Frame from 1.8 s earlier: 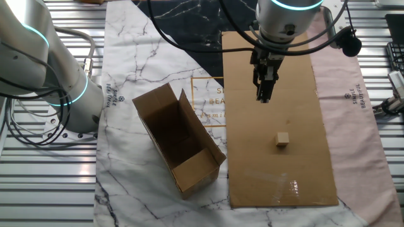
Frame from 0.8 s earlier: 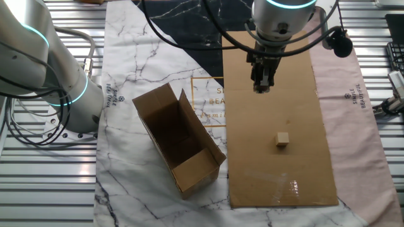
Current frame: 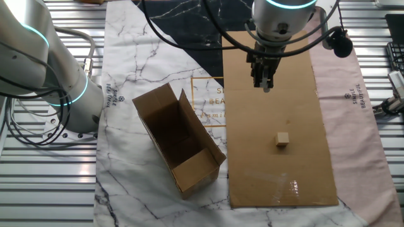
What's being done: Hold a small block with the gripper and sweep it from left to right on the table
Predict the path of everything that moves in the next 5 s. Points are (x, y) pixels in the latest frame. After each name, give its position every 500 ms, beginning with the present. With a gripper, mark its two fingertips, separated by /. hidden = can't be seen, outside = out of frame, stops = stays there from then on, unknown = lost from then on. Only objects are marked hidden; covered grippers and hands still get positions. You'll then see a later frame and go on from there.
gripper: (258, 83)/(258, 84) (258, 83)/(258, 83) (257, 82)/(257, 82) (257, 82)/(257, 82) (265, 102)/(265, 102) (284, 118)/(284, 118) (285, 127)/(285, 127) (287, 133)/(287, 133) stops

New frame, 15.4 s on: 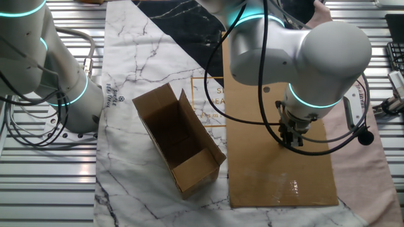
small wooden block: (284, 137) (284, 137) (284, 135) (285, 134) (285, 134) (285, 133) (285, 132) (285, 131) (285, 130) stops
gripper: (285, 132)/(286, 141) (285, 131)/(286, 140) (286, 131)/(287, 139) (286, 130)/(287, 138) (286, 129)/(286, 137) (286, 128)/(287, 136) (286, 127)/(287, 135) (286, 126)/(287, 134) (286, 125)/(287, 133) (286, 123)/(287, 131) (287, 122)/(288, 130)

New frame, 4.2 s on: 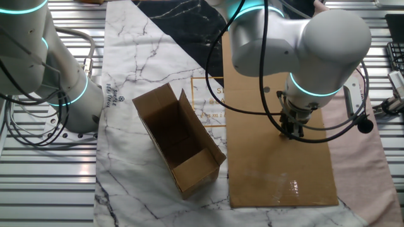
small wooden block: (285, 129) (285, 128) (285, 127) (285, 125) (285, 124) (285, 123) (285, 122) (285, 120) stops
gripper: (286, 124)/(287, 133) (287, 122)/(287, 130) (287, 121)/(287, 129) (286, 120)/(287, 128) (286, 119)/(287, 127) (286, 118)/(287, 126) (286, 117)/(287, 125) stops

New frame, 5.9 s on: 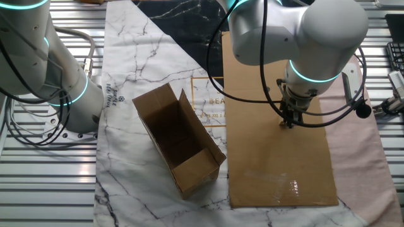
gripper: (286, 114)/(287, 122) (286, 114)/(287, 122) (286, 114)/(287, 122) (286, 114)/(287, 122) (286, 112)/(287, 124) (286, 112)/(287, 124) (288, 108)/(290, 124) (291, 106)/(293, 125) (292, 109)/(294, 128) stops

